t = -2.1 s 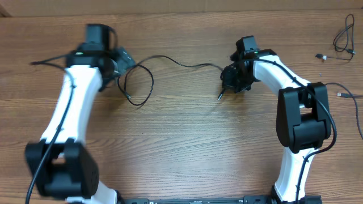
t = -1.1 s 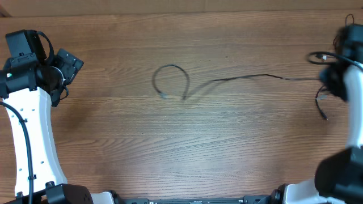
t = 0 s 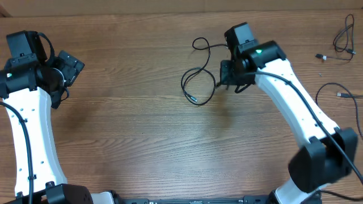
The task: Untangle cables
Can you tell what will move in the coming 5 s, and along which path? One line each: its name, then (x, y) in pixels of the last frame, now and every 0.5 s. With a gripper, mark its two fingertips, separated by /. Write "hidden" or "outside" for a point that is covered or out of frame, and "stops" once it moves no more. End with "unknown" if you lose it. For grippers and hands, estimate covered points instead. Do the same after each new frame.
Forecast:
long black cable: (203, 73) (195, 76) (184, 76) (185, 74) (181, 71) (175, 64) (214, 64) (276, 55) (264, 43) (262, 39) (261, 37)
robot's left gripper: (60, 93)/(78, 67) (60, 93)/(78, 67) (60, 93)/(78, 67) (60, 93)/(78, 67) (67, 96)/(84, 71) (75, 100)/(91, 75) stops
robot's right gripper: (231, 79)/(231, 79) (202, 86)/(205, 86) (186, 93)/(210, 88) (168, 95)/(189, 84) (174, 95)/(180, 91) (194, 99)/(194, 99) (257, 61)/(257, 61) (318, 24)/(318, 24) (306, 2)/(306, 2) (292, 20)/(294, 20) (260, 33)/(285, 28)

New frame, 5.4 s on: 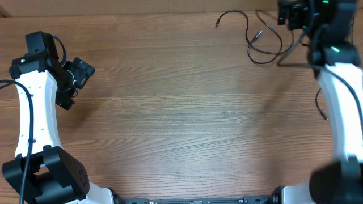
robot's right gripper: (284, 1)/outside (300, 48)/(341, 50) (304, 143)/(348, 147) (302, 146)/(345, 150) (287, 119)/(325, 120) (278, 117)/(312, 118) (271, 113)/(301, 113) stops

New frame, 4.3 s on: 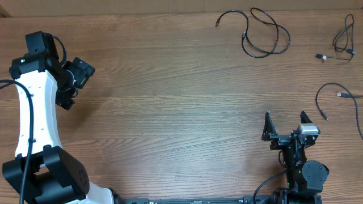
robot's left gripper: (75, 100)/(91, 75) (75, 100)/(91, 75) (91, 95)/(111, 75) (92, 110)/(123, 103) (97, 167)/(129, 161) (95, 167)/(129, 172) (94, 129)/(128, 134) (101, 116)/(131, 118) (100, 119)/(130, 120) stops

